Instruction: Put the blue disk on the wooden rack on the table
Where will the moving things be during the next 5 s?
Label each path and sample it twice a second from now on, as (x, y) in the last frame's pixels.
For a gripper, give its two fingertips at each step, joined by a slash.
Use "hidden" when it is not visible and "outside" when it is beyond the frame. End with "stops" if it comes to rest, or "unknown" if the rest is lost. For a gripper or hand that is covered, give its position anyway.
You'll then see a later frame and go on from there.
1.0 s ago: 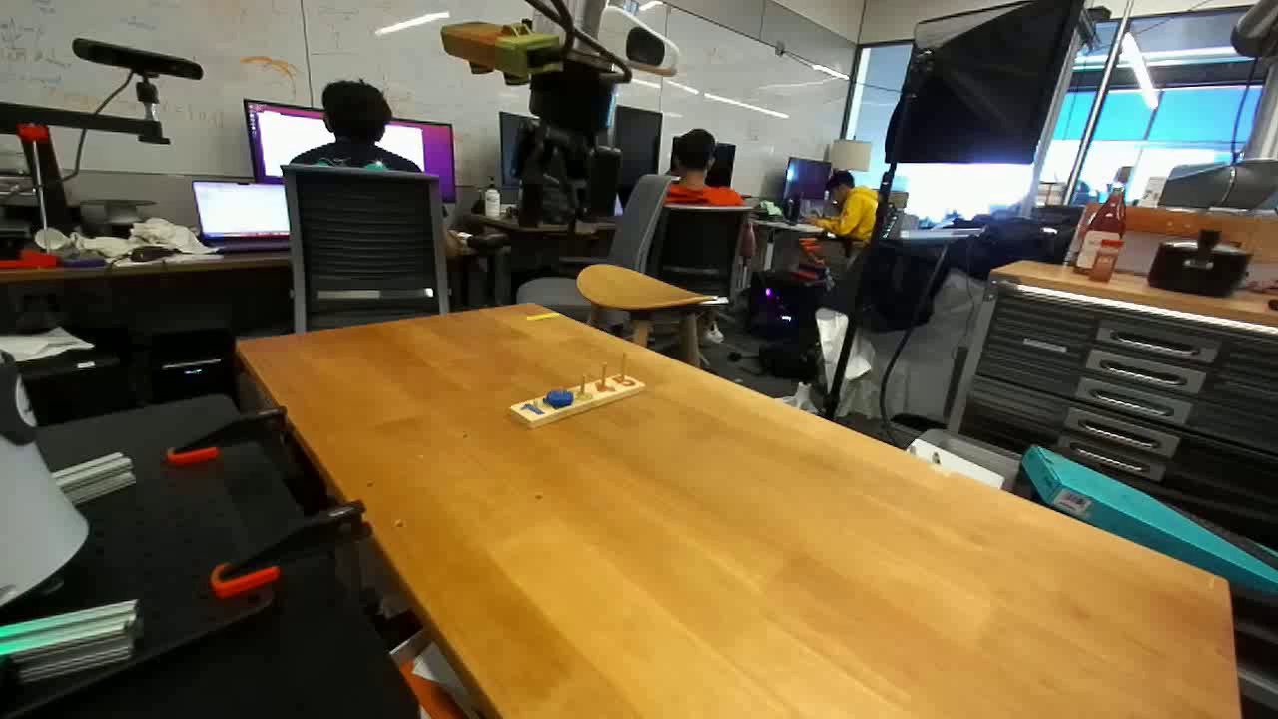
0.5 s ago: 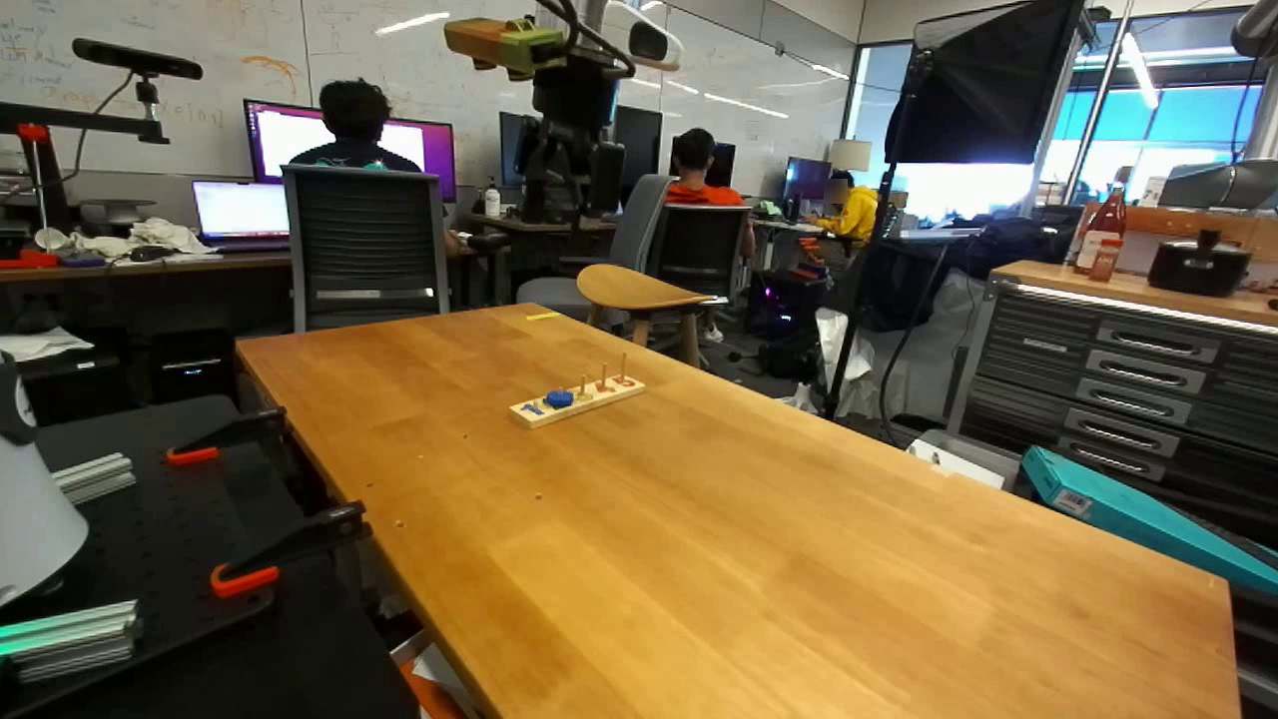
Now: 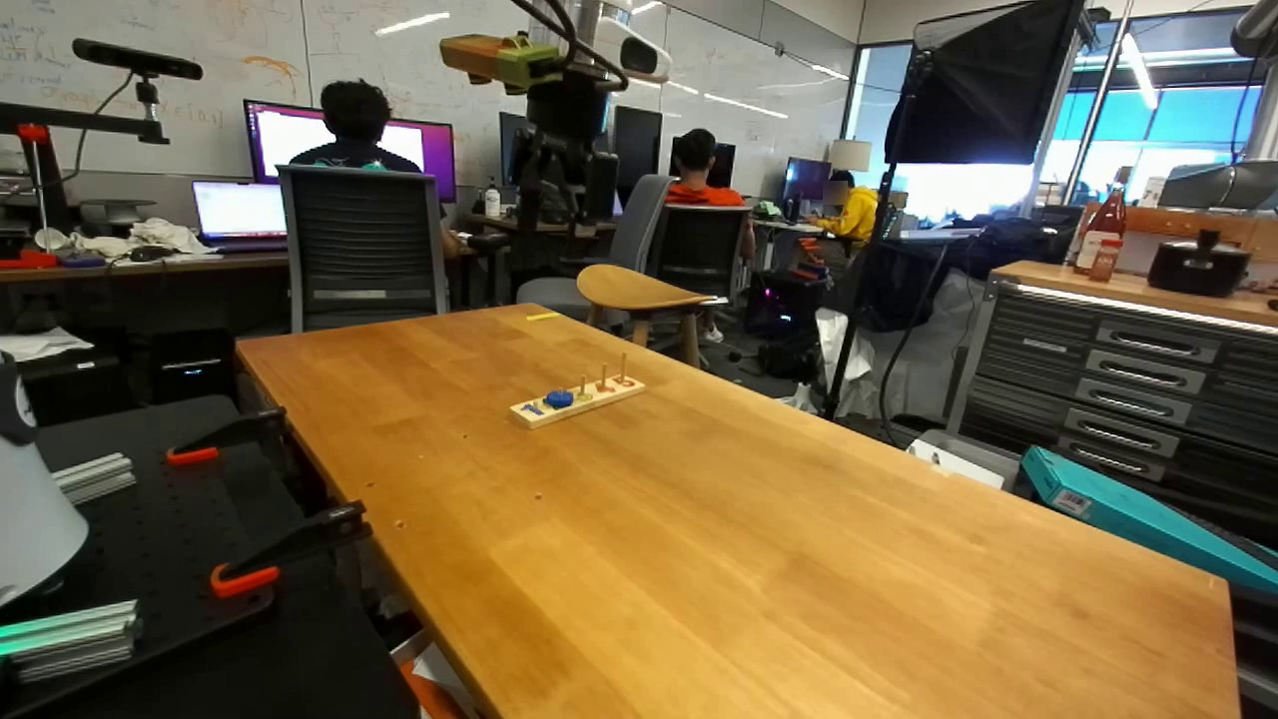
blue disk: (559, 399) (559, 399) (559, 399) (559, 399) (559, 399) (559, 399) (561, 397) (572, 376) (605, 362) (634, 394) (634, 430)
gripper: (574, 261)/(528, 236) (581, 303)/(532, 287) (590, 360)/(542, 345) (575, 389)/(529, 373) (575, 395)/(530, 379) (579, 401)/(539, 386) (573, 401)/(554, 393) (579, 389)/(560, 381) (612, 357)/(592, 350) (653, 399)/(632, 391) (643, 434)/(620, 423)

